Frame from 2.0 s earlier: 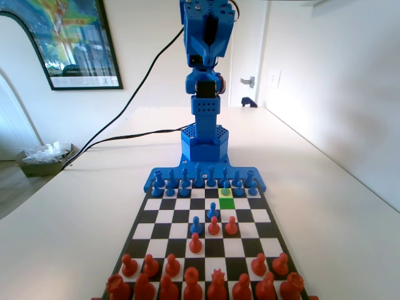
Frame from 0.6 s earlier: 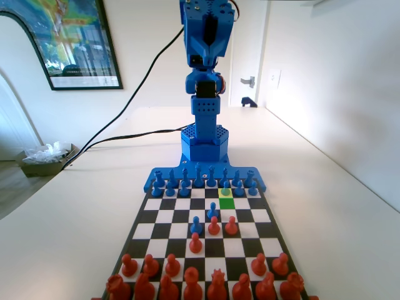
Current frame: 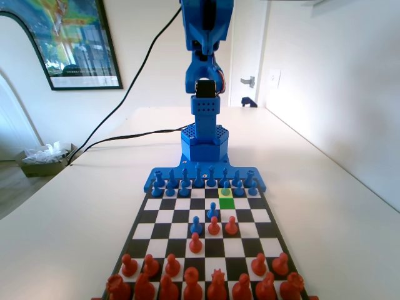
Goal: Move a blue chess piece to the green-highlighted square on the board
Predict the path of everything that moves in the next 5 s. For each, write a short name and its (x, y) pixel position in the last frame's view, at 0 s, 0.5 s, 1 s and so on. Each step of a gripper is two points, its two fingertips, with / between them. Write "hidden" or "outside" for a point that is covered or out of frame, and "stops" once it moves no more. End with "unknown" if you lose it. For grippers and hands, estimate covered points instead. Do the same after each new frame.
gripper: (204, 69)/(204, 69) (208, 94)/(209, 94) (220, 143)/(220, 143) (217, 164)/(217, 164) (218, 176)/(218, 176) (217, 183)/(220, 184) (218, 186)/(224, 189) (217, 191)/(223, 194) (219, 193)/(225, 196) stops

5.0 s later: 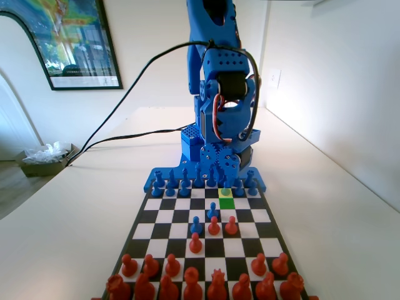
blue pawn: (226, 189) (226, 189) (226, 189) (226, 189) (227, 189) (230, 189) (228, 193) (227, 196) stops
gripper: (221, 194)/(226, 197) (221, 196)/(226, 198) (223, 200)/(226, 201) (221, 200)/(225, 201) (221, 199)/(222, 199) (226, 198)/(228, 199) (221, 203)/(222, 204) (222, 208)/(224, 208) stops

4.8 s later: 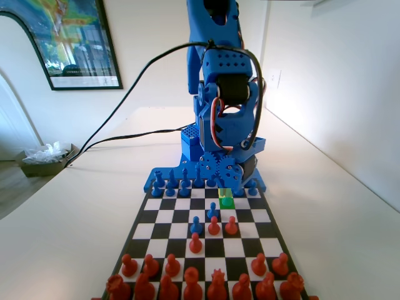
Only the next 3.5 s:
gripper: (223, 209)/(224, 210) (223, 210)/(225, 211) (223, 211)/(228, 214) (228, 204)/(234, 207) (235, 178)/(235, 178) (232, 115)/(232, 115) (215, 68)/(215, 68) (204, 74)/(204, 74)

